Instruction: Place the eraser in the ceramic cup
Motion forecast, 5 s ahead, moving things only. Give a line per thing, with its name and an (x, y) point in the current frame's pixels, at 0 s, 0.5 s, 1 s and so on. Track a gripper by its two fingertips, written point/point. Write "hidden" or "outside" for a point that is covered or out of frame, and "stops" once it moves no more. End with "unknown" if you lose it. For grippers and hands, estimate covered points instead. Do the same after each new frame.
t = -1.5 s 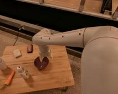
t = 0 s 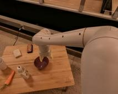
robot's right gripper: (42, 61)/(53, 60) (42, 61)/(53, 60) (40, 61)/(52, 59) (36, 58)/(47, 56) (31, 54)/(41, 51) (27, 48)/(37, 45) (24, 47)/(33, 43) (24, 46)/(33, 43) (23, 47)/(32, 45) (24, 49)/(33, 47) (24, 51)/(33, 48)

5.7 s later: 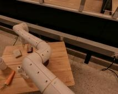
robot's right gripper: (24, 49)/(33, 47) (24, 47)/(32, 45) (24, 49)/(33, 46) (25, 52)/(34, 49) (26, 55)/(35, 52) (24, 54)/(33, 50) (24, 51)/(33, 48) (26, 52)/(35, 48) (26, 52)/(34, 49) (25, 53)/(33, 50) (25, 53)/(34, 50)

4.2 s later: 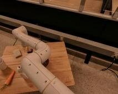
robot's right gripper: (25, 53)/(34, 49) (25, 53)/(33, 50) (26, 53)/(34, 50) (26, 53)/(34, 50) (26, 51)/(34, 48) (26, 50)/(34, 47) (26, 51)/(34, 48) (26, 52)/(34, 49) (26, 54)/(34, 51) (29, 50)/(33, 49) (31, 48)/(31, 48)

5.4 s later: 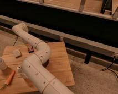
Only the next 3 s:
robot's right gripper: (31, 48)/(31, 48) (29, 49)/(34, 47) (26, 51)/(36, 47) (25, 53)/(35, 48) (25, 53)/(35, 49) (26, 53)/(35, 49) (29, 53)/(34, 51)

